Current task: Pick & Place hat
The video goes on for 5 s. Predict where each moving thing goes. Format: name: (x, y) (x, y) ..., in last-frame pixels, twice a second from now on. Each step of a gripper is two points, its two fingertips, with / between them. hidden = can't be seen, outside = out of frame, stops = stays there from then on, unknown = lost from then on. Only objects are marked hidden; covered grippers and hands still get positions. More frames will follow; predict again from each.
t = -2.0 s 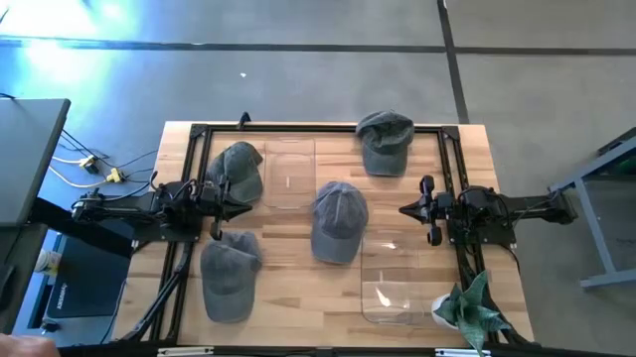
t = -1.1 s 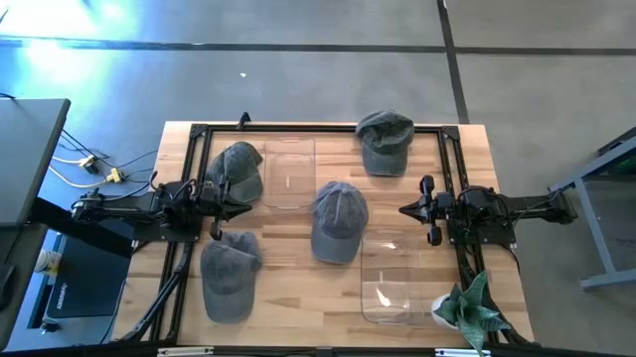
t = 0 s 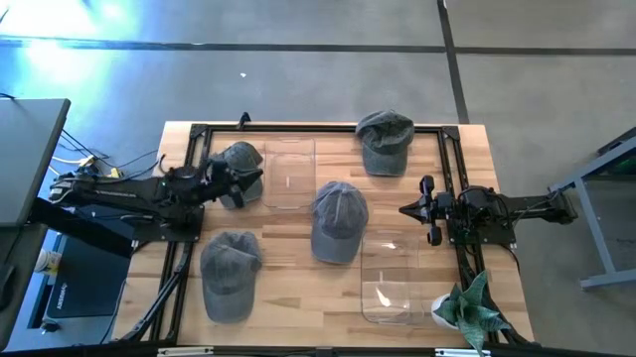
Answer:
dark green baseball cap: (236, 175) (236, 175) (236, 175) (236, 175) (236, 175) (236, 176) (235, 176) (235, 178) (234, 181) (245, 166) (264, 141)
robot's left gripper: (264, 171)/(264, 171) (244, 137)/(244, 137) (234, 146)/(241, 146) (221, 142)/(238, 139) (225, 146)/(241, 145) (241, 145)/(241, 145) (238, 134)/(239, 134) (239, 142)/(250, 150) (243, 150)/(249, 156) (236, 148)/(236, 148) (255, 117)/(256, 118)

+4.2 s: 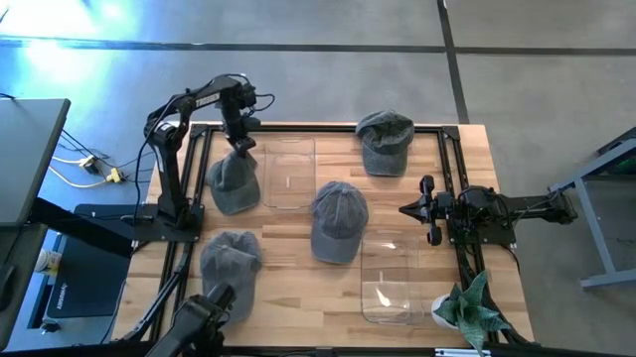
dark green baseball cap: (234, 181) (252, 156) (271, 131) (332, 140) (365, 173) (376, 192) (379, 197) (392, 210) (397, 219) stops
robot's left gripper: (241, 156)/(242, 157) (242, 135)/(242, 135) (266, 111)/(266, 112) (330, 126)/(330, 127) (365, 161)/(365, 162) (371, 169)/(371, 169) (371, 167)/(371, 168) (365, 164)/(356, 180) (371, 203)/(345, 210) (374, 202)/(347, 213) (380, 188)/(353, 201)
robot's right gripper: (399, 210)/(399, 210) (399, 210)/(399, 210) (409, 197)/(409, 196) (445, 157)/(444, 157) (410, 166)/(410, 159) (378, 174)/(376, 158) (371, 179)/(371, 178) (417, 203)/(417, 203) (428, 197)/(427, 197) (419, 192)/(419, 192) (410, 195)/(410, 194)

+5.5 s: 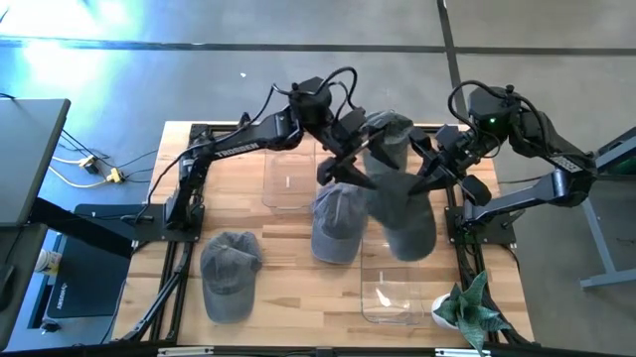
dark green baseball cap: (401, 213) (401, 211) (398, 207) (394, 204) (387, 201) (384, 204) (384, 210) (396, 224) (412, 260) (402, 271) (405, 276)
robot's left gripper: (398, 171)/(377, 189) (388, 152)/(372, 168) (375, 204)/(352, 208) (373, 202)/(362, 206) (373, 199)/(373, 199) (385, 192)/(384, 192) (376, 198)/(375, 199) (376, 207)/(367, 213) (371, 239)/(367, 245) (350, 268)/(349, 270) (393, 286)/(393, 287)
robot's right gripper: (408, 194)/(408, 194) (411, 196)/(411, 196) (414, 198)/(414, 198) (420, 195)/(419, 194) (419, 198)/(412, 192) (405, 201)/(397, 187) (411, 213)/(409, 211) (421, 232)/(421, 231) (420, 263)/(419, 263) (414, 275)/(413, 275) (429, 285)/(429, 285)

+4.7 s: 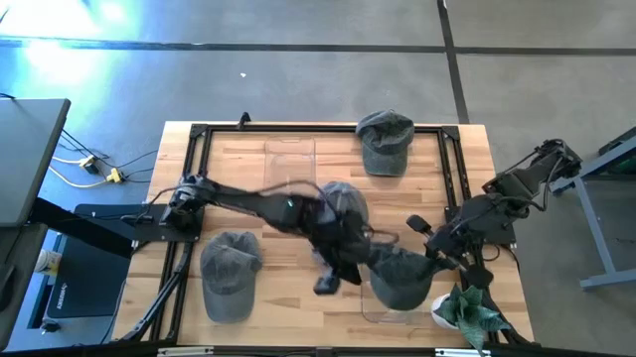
dark green baseball cap: (401, 275) (408, 276) (413, 278) (411, 281) (410, 281) (409, 281) (400, 275) (391, 265) stops
robot's left gripper: (362, 283)/(361, 284) (402, 267)/(402, 267) (391, 237)/(384, 241) (391, 254)/(384, 266) (402, 239)/(398, 250) (393, 269)/(385, 276) (394, 275)/(393, 276) (394, 266)/(394, 266) (395, 263)/(395, 264) (380, 236)/(380, 242) (357, 207)/(360, 217)
robot's right gripper: (420, 281)/(420, 281) (430, 284)/(430, 284) (428, 285)/(428, 285) (423, 282)/(422, 281) (423, 282)/(423, 282) (423, 282)/(423, 282) (422, 280)/(420, 277) (406, 260)/(398, 244) (398, 262)/(395, 257) (398, 266)/(398, 265) (387, 265)/(387, 264)

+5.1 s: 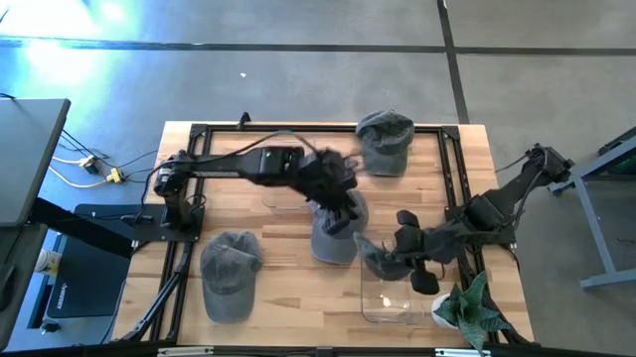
dark green baseball cap: (385, 261) (388, 281) (387, 278) stops
robot's left gripper: (353, 207)/(357, 218) (344, 229)/(346, 242) (349, 230)/(351, 243) (355, 240)/(357, 253) (369, 243)/(368, 256) (373, 255)/(371, 267) (371, 242)/(371, 254) (377, 237)/(377, 242) (372, 261)/(372, 262) (378, 263)/(378, 263) (361, 244)/(361, 244)
robot's right gripper: (386, 265)/(386, 265) (382, 282)/(382, 282) (383, 279)/(382, 277) (390, 278)/(386, 270) (415, 274)/(409, 258) (420, 267)/(416, 254) (420, 265)/(417, 255) (420, 269)/(417, 259) (421, 267)/(418, 258) (417, 261)/(415, 252) (397, 233)/(399, 228)

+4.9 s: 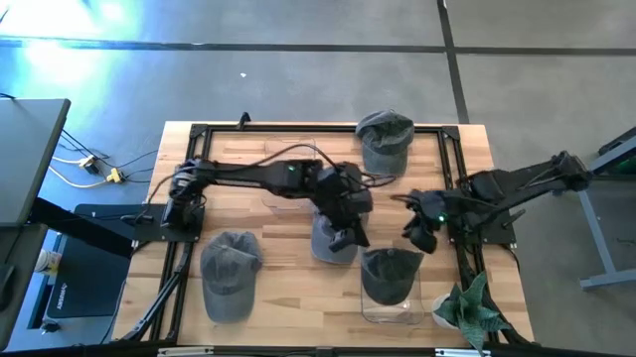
dark green baseball cap: (390, 275) (390, 276) (391, 278) (391, 278) (392, 281) (392, 285) (392, 288) (393, 291) (394, 292) (395, 293) (391, 289)
robot's left gripper: (368, 247)/(368, 247) (325, 262)/(325, 263) (328, 268)/(328, 269) (332, 269)/(332, 269) (333, 269)/(333, 270) (334, 270)/(334, 270) (367, 267)/(365, 274) (376, 263)/(373, 280) (387, 278)/(385, 291) (386, 288)/(386, 288) (378, 290)/(378, 290)
robot's right gripper: (403, 237)/(404, 231) (377, 249)/(378, 246) (377, 262)/(376, 261) (381, 262)/(381, 262) (400, 279)/(400, 279) (405, 275)/(405, 275) (412, 278)/(412, 278) (423, 283)/(423, 283) (426, 278)/(426, 278) (435, 281)/(431, 276) (425, 284)/(416, 275)

